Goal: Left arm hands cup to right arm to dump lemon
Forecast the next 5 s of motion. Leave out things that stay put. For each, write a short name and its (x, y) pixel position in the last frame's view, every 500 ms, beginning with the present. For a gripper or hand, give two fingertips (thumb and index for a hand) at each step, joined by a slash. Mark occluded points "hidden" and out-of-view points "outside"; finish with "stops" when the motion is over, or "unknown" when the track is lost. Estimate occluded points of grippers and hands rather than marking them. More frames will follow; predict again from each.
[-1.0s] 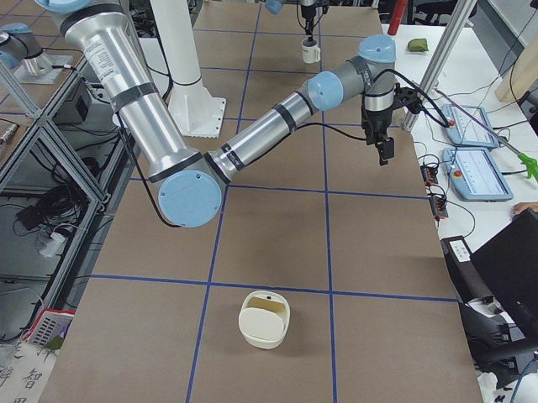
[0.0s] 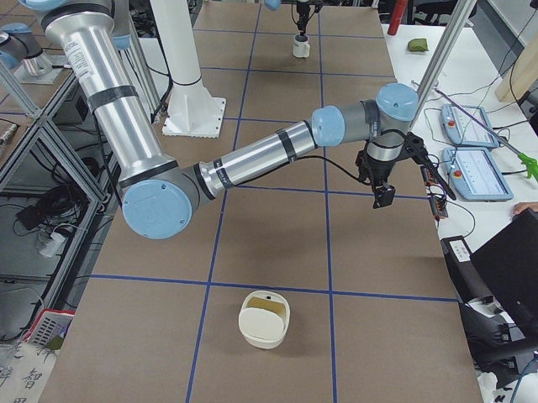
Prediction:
human hand: (514, 216)/(512, 209) (514, 216)/(512, 209) (514, 216)/(512, 209) (517, 215)/(514, 208) (523, 212)/(520, 206) (528, 209)/(525, 203) outside outside outside outside (533, 166)/(532, 173)
robot's left gripper: (303, 35)/(302, 36) (311, 18)/(307, 25) outside outside stops
robot's right gripper: (362, 182)/(376, 206) (358, 190)/(372, 215) (356, 199)/(369, 223) (355, 201)/(368, 226) (346, 213)/(357, 239) (338, 220)/(348, 246) (331, 227)/(339, 253) (324, 234)/(331, 261) (307, 251)/(312, 278) (305, 252)/(310, 280) (299, 257)/(304, 285)

